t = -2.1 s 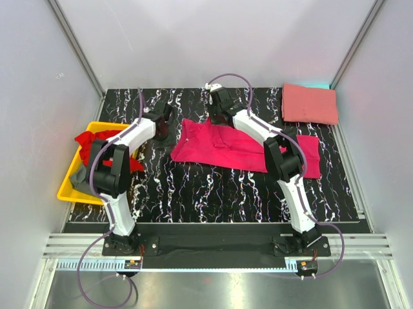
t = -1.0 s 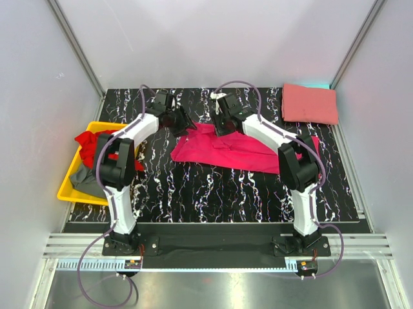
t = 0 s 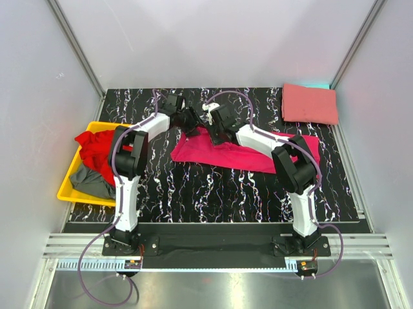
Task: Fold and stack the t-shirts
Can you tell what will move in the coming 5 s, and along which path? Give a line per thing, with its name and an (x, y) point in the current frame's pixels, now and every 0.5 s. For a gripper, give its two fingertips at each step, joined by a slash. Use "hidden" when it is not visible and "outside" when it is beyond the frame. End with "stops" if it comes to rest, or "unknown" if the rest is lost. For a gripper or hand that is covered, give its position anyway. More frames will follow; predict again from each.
robot's left gripper: (200, 133)/(207, 128) (200, 135)/(206, 130) (204, 131)/(204, 131) (202, 130)/(202, 130) (201, 129)/(201, 129) (201, 127)/(201, 127) (198, 126)/(198, 126) (194, 135)/(194, 135) (188, 139)/(193, 137) (198, 133)/(203, 130) (207, 133)/(213, 130)
robot's right gripper: (212, 141)/(216, 139) (213, 144)/(217, 142) (218, 146)/(218, 146) (216, 144)/(220, 143) (211, 148)/(217, 145) (219, 147)/(219, 147) (221, 143)/(221, 143) (219, 151)/(219, 151) (215, 161)/(218, 159) (220, 150)/(221, 150) (225, 151)/(225, 151)

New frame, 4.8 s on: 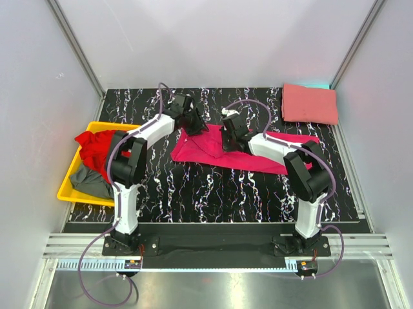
bright pink t-shirt: (245, 149) (245, 149) (245, 149) (245, 149) (245, 149) (242, 141) (240, 135) (240, 135) (240, 135) (238, 137) (226, 145)
robot's left gripper: (202, 133)/(208, 130) (206, 131)/(212, 128) (198, 119)/(204, 116) (192, 121)/(196, 119) (187, 153)/(191, 152) (182, 126)/(187, 123) (182, 109)/(188, 104) (241, 146)/(246, 145) (256, 160)/(261, 159) (254, 160)/(259, 159) (224, 171)/(230, 171)
robot's right gripper: (224, 148)/(225, 147) (226, 155)/(227, 155) (224, 149)/(229, 149) (235, 132)/(248, 133) (241, 147)/(259, 148) (243, 145)/(261, 147) (248, 149)/(266, 152) (267, 152)/(284, 157) (281, 156)/(297, 160) (278, 163)/(294, 167) (253, 162)/(271, 164)

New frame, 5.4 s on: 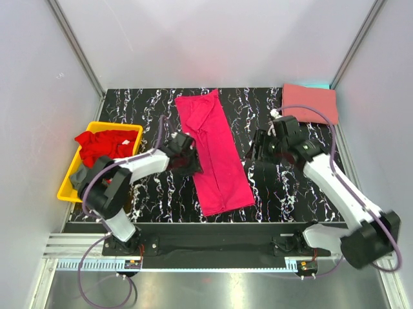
robot's left gripper: (195, 174)/(203, 172) (191, 159)/(199, 157) (203, 206)/(210, 205) (192, 211)/(201, 211) (204, 202)/(212, 202) (207, 213)/(207, 213) (207, 213)/(207, 213) (194, 215)/(198, 214) (190, 211)/(195, 210) (182, 154)/(186, 151) (186, 136)/(190, 135)
robot's right gripper: (246, 157)/(259, 159) (241, 170)/(246, 171) (250, 201)/(250, 201) (252, 202)/(252, 202) (249, 191)/(249, 191) (223, 196)/(223, 196) (219, 207)/(219, 207) (219, 206)/(219, 206) (222, 209)/(222, 209) (223, 211)/(224, 211) (223, 173)/(224, 174)

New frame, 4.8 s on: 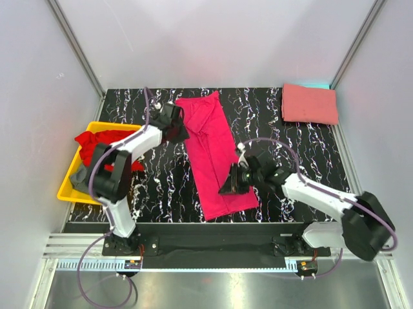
bright pink t-shirt: (216, 156) (212, 151) (209, 147) (209, 147) (209, 148) (209, 151) (209, 154) (208, 154) (208, 146) (208, 138) (208, 134)
robot's left gripper: (184, 139)/(188, 137) (184, 128)/(188, 126) (174, 131)/(181, 127) (181, 195)/(191, 192) (187, 206)/(195, 202) (190, 204)/(195, 202) (186, 206)/(186, 206) (182, 211)/(182, 211) (184, 183)/(184, 183) (182, 143)/(182, 143) (182, 136)/(182, 136)
robot's right gripper: (219, 193)/(221, 193) (231, 169)/(235, 170) (234, 182)/(242, 184) (243, 193)/(249, 195) (241, 196)/(247, 198) (241, 195)/(245, 197) (240, 204)/(240, 204) (239, 207)/(239, 207) (231, 182)/(231, 182) (233, 144)/(233, 144) (230, 134)/(230, 134)

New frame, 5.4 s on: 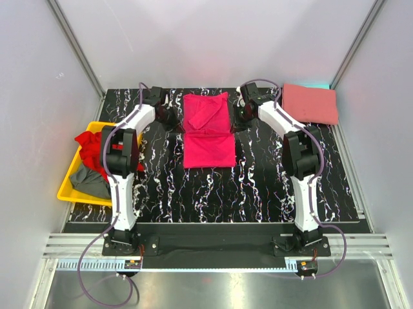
bright pink t-shirt: (208, 131) (208, 131) (208, 131) (208, 131) (208, 131) (208, 132) (207, 137) (206, 145) stops
robot's left gripper: (184, 132)/(184, 132) (176, 134)/(179, 133) (186, 141)/(189, 140) (182, 117)/(185, 115) (179, 150)/(184, 147) (182, 163)/(187, 160) (184, 165)/(184, 165) (174, 179)/(178, 178) (179, 154)/(181, 154) (184, 139)/(185, 138) (179, 136)/(181, 135)
robot's right gripper: (232, 132)/(232, 132) (231, 131)/(235, 131) (233, 136)/(235, 136) (233, 138)/(238, 139) (232, 152)/(240, 153) (232, 162)/(238, 164) (233, 168)/(233, 168) (230, 182)/(232, 182) (230, 165)/(230, 165) (230, 146)/(230, 146) (236, 144)/(236, 144)

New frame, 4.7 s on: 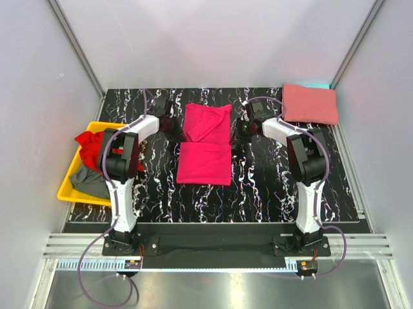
bright pink t-shirt: (206, 145) (206, 145) (206, 145) (206, 145) (206, 145) (208, 149) (211, 163) (211, 164) (211, 164) (212, 165) (211, 156)
robot's left gripper: (184, 140)/(185, 139) (173, 133)/(177, 131) (169, 178)/(177, 175) (172, 184)/(180, 181) (174, 182)/(181, 179) (179, 184)/(179, 184) (184, 203)/(184, 203) (187, 204)/(187, 204) (186, 204)/(186, 204) (187, 197)/(187, 197) (183, 174)/(183, 174)
robot's right gripper: (231, 144)/(231, 144) (236, 143)/(239, 144) (232, 169)/(242, 173) (227, 181)/(235, 185) (227, 181)/(230, 183) (232, 186)/(232, 186) (241, 199)/(242, 200) (239, 203)/(245, 205) (239, 205)/(239, 205) (241, 201)/(241, 201) (241, 175)/(241, 175)

